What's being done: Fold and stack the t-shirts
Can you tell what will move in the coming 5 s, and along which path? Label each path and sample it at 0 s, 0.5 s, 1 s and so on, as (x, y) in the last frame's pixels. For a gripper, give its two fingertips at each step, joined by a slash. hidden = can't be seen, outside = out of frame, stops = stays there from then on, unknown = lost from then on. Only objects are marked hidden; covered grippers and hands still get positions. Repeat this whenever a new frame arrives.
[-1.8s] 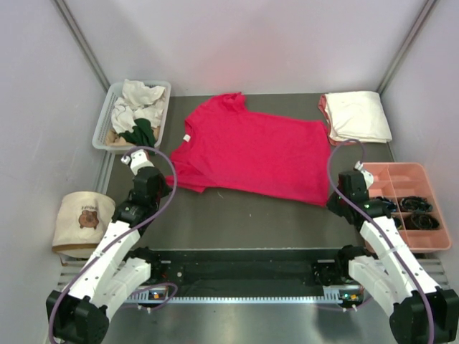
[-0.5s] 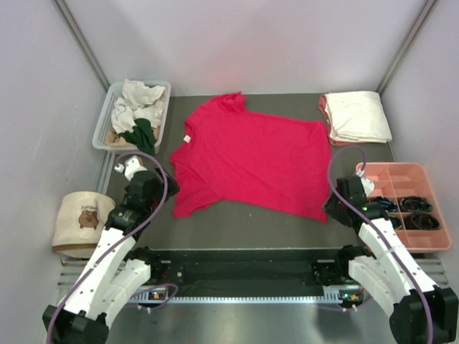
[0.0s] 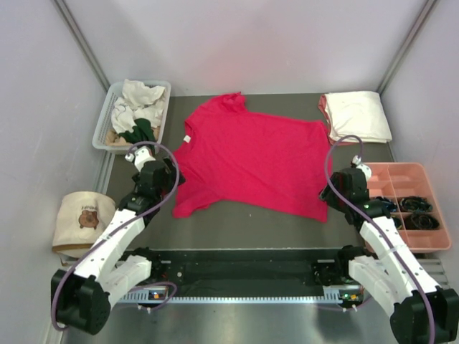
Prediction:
robot's left gripper: (160, 184)/(179, 172) (160, 182)/(179, 170) (166, 164)/(183, 153) (164, 161)/(178, 152) (172, 156)/(174, 154) (169, 150)/(170, 150) (164, 154)/(168, 152) (163, 163)/(181, 150) (179, 166)/(199, 155) (169, 174)/(191, 163) (163, 173)/(185, 161)
robot's right gripper: (321, 193)/(332, 198) (315, 194)/(326, 198) (314, 195)/(325, 199) (313, 195)/(324, 199) (313, 194)/(324, 198) (313, 194)/(324, 198) (314, 195)/(327, 200) (315, 196)/(328, 202) (295, 197)/(308, 199) (239, 208)/(247, 208) (203, 209)/(210, 210)

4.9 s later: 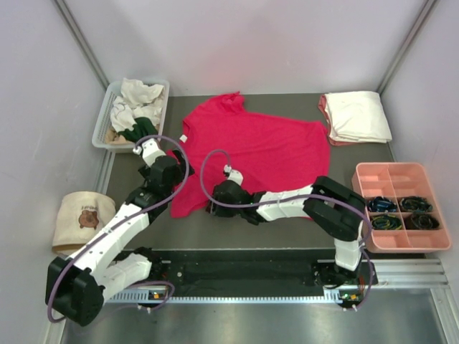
robot's right gripper: (208, 209)/(215, 209) (199, 207)/(207, 208) (202, 202)/(209, 204) (202, 201)/(206, 202) (201, 200)/(208, 202) (205, 202)/(211, 204) (201, 202)/(207, 203) stops

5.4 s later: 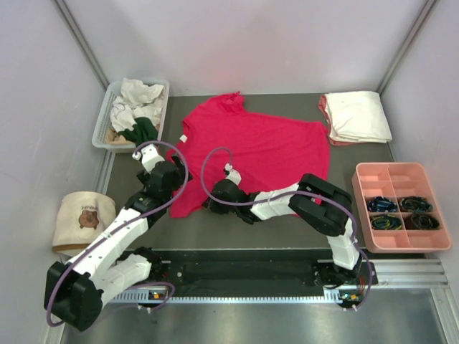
red t-shirt: (247, 158) (247, 158) (247, 158) (247, 158) (247, 158) (247, 159) (247, 160) (247, 161) (248, 163) (248, 166) (249, 168)
robot's right gripper: (204, 205)/(205, 205) (204, 205)/(205, 206) (204, 205)/(206, 206) (206, 207)/(206, 207) (207, 207)/(207, 207) (206, 214)/(206, 214) (211, 220)/(211, 220) (215, 224)/(215, 224) (221, 227)/(221, 227) (224, 232)/(224, 232) (225, 240)/(234, 238)

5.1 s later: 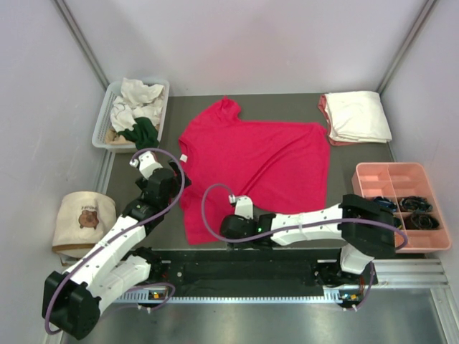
robot's left gripper: (163, 185)/(184, 173) (165, 181)/(186, 170) (168, 181)/(189, 170) (173, 181)/(194, 171) stops
robot's right gripper: (229, 242)/(244, 238) (280, 185)/(301, 191) (310, 215)/(329, 222) (319, 224)/(332, 232) (320, 220)/(332, 229) (318, 214)/(330, 223) (318, 215)/(327, 222) (321, 217)/(321, 217) (324, 220)/(324, 220) (331, 229)/(331, 229) (331, 224)/(341, 234)

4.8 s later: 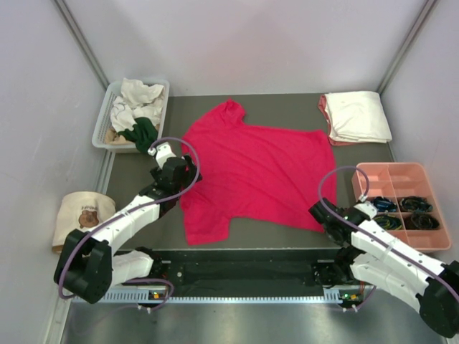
robot's left gripper: (175, 180)/(196, 170) (173, 175)/(195, 166) (182, 143)/(205, 137) (193, 110)/(214, 112) (188, 114)/(207, 118) (188, 117)/(207, 121) (201, 121)/(202, 121) (199, 120)/(199, 120) (194, 114)/(194, 114) (181, 110)/(200, 110) (219, 127)/(241, 129)
robot's right gripper: (335, 229)/(338, 233) (316, 194)/(335, 208) (319, 153)/(341, 166) (313, 155)/(336, 165) (311, 162)/(334, 171) (309, 164)/(332, 174) (308, 165)/(331, 175) (307, 167)/(330, 176) (305, 170)/(327, 179) (305, 171)/(328, 180) (308, 193)/(331, 203)

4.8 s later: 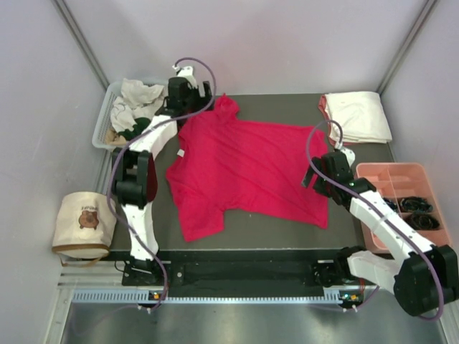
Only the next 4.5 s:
robot's left gripper: (194, 102)/(215, 101) (198, 179)/(220, 179) (184, 197)/(207, 193) (182, 202)/(205, 198) (182, 202)/(205, 198) (182, 203)/(205, 199) (182, 203)/(205, 199) (180, 207)/(203, 201) stops
robot's right gripper: (306, 181)/(328, 190) (312, 205)/(334, 217) (314, 219)/(333, 232) (322, 222)/(329, 228) (323, 227)/(329, 231) (324, 224)/(329, 229) (326, 224)/(326, 224) (325, 223)/(326, 224) (325, 223)/(332, 228) (325, 223)/(331, 228)

